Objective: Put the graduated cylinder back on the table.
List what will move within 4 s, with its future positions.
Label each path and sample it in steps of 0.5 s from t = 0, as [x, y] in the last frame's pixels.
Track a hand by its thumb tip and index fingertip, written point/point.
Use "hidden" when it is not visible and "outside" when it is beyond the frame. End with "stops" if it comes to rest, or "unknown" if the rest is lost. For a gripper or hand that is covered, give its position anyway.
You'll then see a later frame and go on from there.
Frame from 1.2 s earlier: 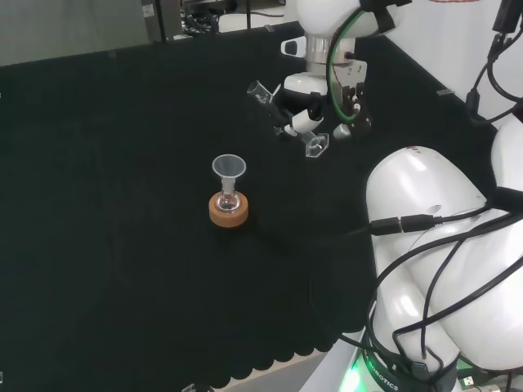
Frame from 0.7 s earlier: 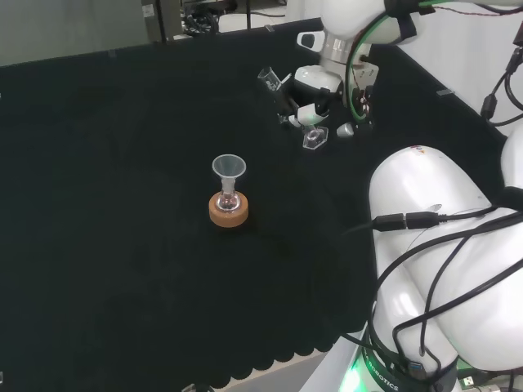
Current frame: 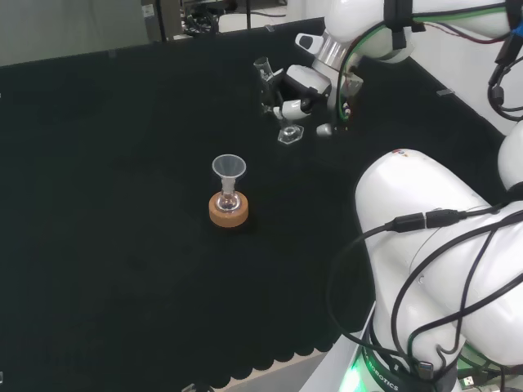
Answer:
white and black robot hand: [266, 110]/[265, 94] [262, 109]/[262, 95] [264, 113]/[266, 98] [265, 115]/[268, 100] [268, 115]/[269, 98] [271, 113]/[270, 93] [271, 105]/[273, 76] [283, 90]/[289, 54] [294, 78]/[301, 38]

